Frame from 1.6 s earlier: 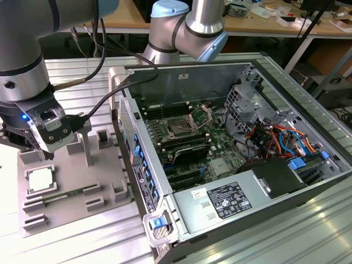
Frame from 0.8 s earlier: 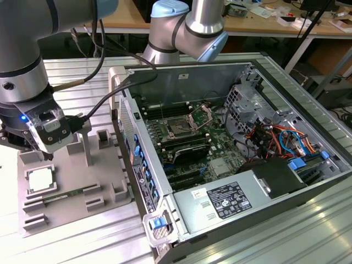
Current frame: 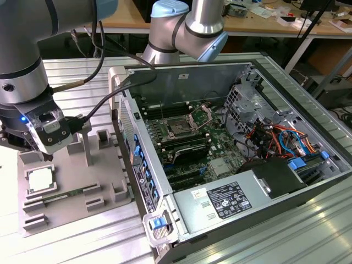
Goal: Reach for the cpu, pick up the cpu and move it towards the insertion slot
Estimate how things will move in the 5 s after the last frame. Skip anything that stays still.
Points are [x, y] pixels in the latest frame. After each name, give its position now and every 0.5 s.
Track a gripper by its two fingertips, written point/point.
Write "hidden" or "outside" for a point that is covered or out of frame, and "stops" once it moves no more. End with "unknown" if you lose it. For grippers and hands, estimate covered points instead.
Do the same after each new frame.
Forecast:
gripper: [50, 156]/[50, 156] [50, 157]/[50, 157] [49, 158]/[49, 158] [47, 159]/[47, 159] [46, 161]/[46, 161] [45, 162]/[45, 162] [45, 163]/[45, 163] stops

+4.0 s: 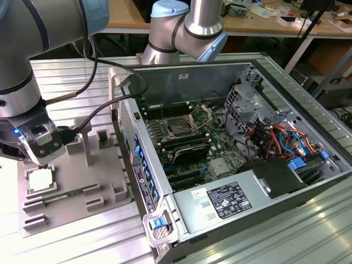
gripper: [45, 164]/[45, 164] [45, 164]/[44, 165] [45, 165]/[44, 165] [45, 165]/[44, 165] [44, 166]/[44, 166] [44, 166]/[44, 166] [44, 167]/[44, 167] [44, 167]/[44, 167] [44, 168]/[43, 168] [42, 169]/[42, 169] [42, 171]/[41, 171]

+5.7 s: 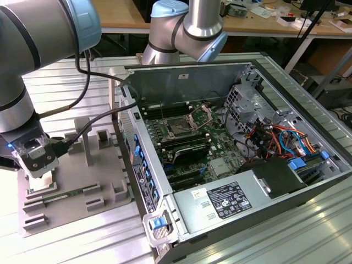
gripper: [40, 173]/[40, 173] [40, 175]/[39, 175] [40, 176]/[40, 177] [40, 178]/[40, 178] [41, 179]/[40, 179] [41, 179]/[41, 179] [41, 180]/[41, 180] [41, 180]/[41, 180] [41, 180]/[41, 180] [49, 178]/[32, 182] [53, 177]/[29, 182]

